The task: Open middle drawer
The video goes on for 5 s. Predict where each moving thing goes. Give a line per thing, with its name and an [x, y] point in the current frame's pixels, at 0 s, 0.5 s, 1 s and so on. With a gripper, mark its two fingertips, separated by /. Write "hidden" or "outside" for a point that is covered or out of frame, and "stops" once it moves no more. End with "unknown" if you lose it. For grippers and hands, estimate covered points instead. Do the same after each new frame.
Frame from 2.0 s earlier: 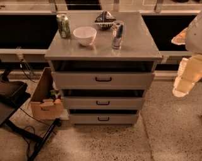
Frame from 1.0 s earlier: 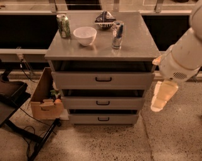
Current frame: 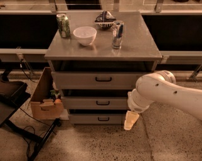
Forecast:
gray drawer with black handle: [103, 101] [103, 101] [103, 101] [103, 101] [103, 101] [103, 101] [103, 101] [103, 101] [103, 104] stops
robot gripper: [128, 94]/[127, 129] [128, 95]/[126, 128] [127, 97]/[125, 127] [126, 97]/[125, 126] [125, 97]/[125, 123] [124, 96]/[123, 120] [122, 96]/[121, 119] [124, 101]/[123, 115] [126, 106]/[126, 109] [126, 108]/[126, 112] [126, 107]/[126, 111]

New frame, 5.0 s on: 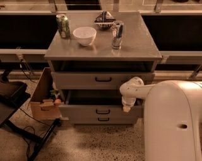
gray drawer with black handle: [103, 105] [103, 104] [103, 104] [103, 104] [103, 104] [103, 108] [103, 112] [103, 111] [103, 112] stops
robot gripper: [126, 107]/[126, 111] [125, 105]/[125, 112] [124, 101]/[124, 117] [124, 99]/[124, 122] [125, 103]/[124, 127] [127, 112]/[126, 126] [129, 123]/[129, 128] [128, 122]/[128, 126] [129, 124]/[129, 129] [129, 125]/[129, 130] [129, 126]/[129, 131]

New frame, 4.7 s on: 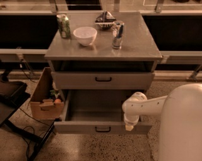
gray drawer with black handle: [103, 113] [103, 114] [103, 114] [103, 114] [103, 114] [103, 114] [103, 115] [103, 116] [103, 119] [103, 123] [103, 123]
robot gripper: [129, 125]/[129, 130] [129, 127]/[129, 131] [129, 128]/[129, 132] [130, 128]/[130, 133] [130, 128]/[130, 133] [130, 121]/[129, 140] [131, 122]/[131, 147] [134, 130]/[134, 151] [136, 139]/[135, 151] [136, 145]/[136, 151] [135, 141]/[135, 156]

